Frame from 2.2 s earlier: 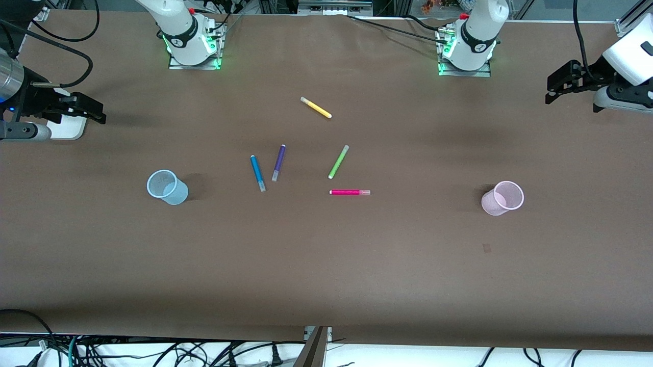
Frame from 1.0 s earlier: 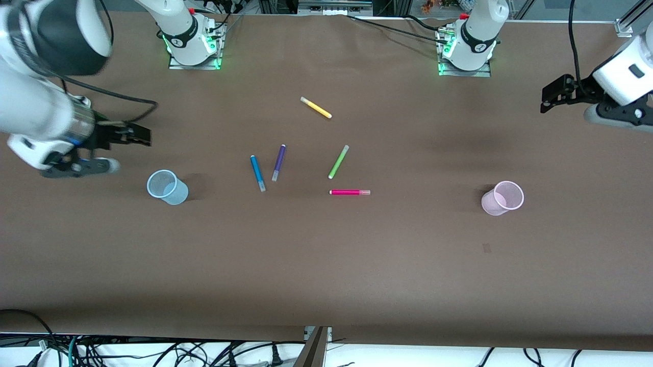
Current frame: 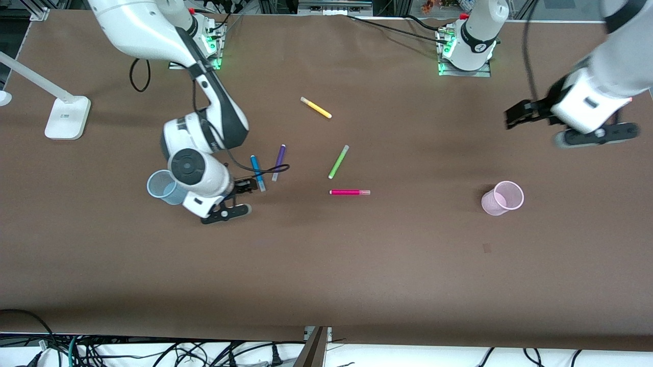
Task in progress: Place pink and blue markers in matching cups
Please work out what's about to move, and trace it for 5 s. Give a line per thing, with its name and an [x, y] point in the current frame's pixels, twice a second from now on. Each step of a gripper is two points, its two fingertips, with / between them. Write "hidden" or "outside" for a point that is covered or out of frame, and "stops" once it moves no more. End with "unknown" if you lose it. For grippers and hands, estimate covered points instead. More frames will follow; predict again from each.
blue marker: [257, 173] [257, 173] hidden hidden hidden hidden [171, 183] [167, 182] [165, 183] [165, 186] [166, 188]
pink marker: [350, 192] [350, 192] [350, 192] [350, 192] [350, 192] [350, 192] [349, 191] [349, 189] [377, 184] [422, 178] [467, 172]
robot's left gripper: [506, 126]/[545, 121] [427, 157]/[457, 140] [381, 184]/[401, 161] [363, 197]/[379, 174] [355, 208]/[366, 184] [350, 210]/[360, 187] [342, 203]/[351, 183] [343, 195]/[346, 189] [352, 204]/[354, 199] [394, 189]/[396, 184] [456, 175]/[459, 169]
robot's right gripper: [222, 198]/[250, 191] [241, 192]/[267, 184] [248, 189]/[267, 184] [256, 189]/[261, 188] [234, 205]/[239, 202] [201, 198]/[205, 193] [181, 191]/[183, 185] [179, 185]/[179, 180] [178, 182]/[178, 177] [172, 191]/[176, 170] [155, 199]/[175, 177]

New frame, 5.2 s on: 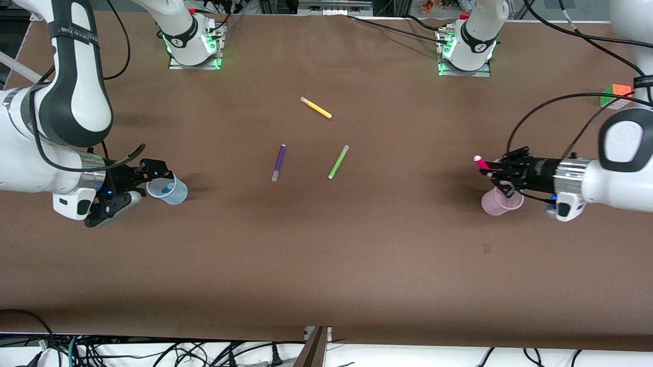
pink marker: [488, 169] [507, 172] [509, 179] [507, 187] [506, 189] stops
robot's left gripper: [483, 171]/[486, 165] [506, 170]/[509, 165] [508, 176]/[510, 171] [506, 186]/[507, 182] [507, 193]/[513, 177] [526, 194]/[536, 172] [538, 159]/[563, 141] [497, 133]/[537, 124] [508, 136]/[549, 129] [503, 137]/[544, 130] [517, 127]/[559, 123]
robot's right gripper: [145, 192]/[170, 176] [113, 166]/[147, 160] [94, 128]/[132, 125] [69, 116]/[108, 115] [64, 117]/[103, 116] stops

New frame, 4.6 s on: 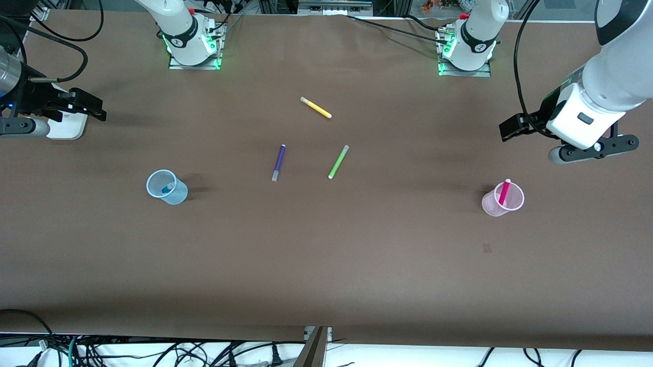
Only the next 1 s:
robot's left gripper: [504, 137]/[545, 130] [519, 124]/[561, 122] [532, 120]/[573, 123]

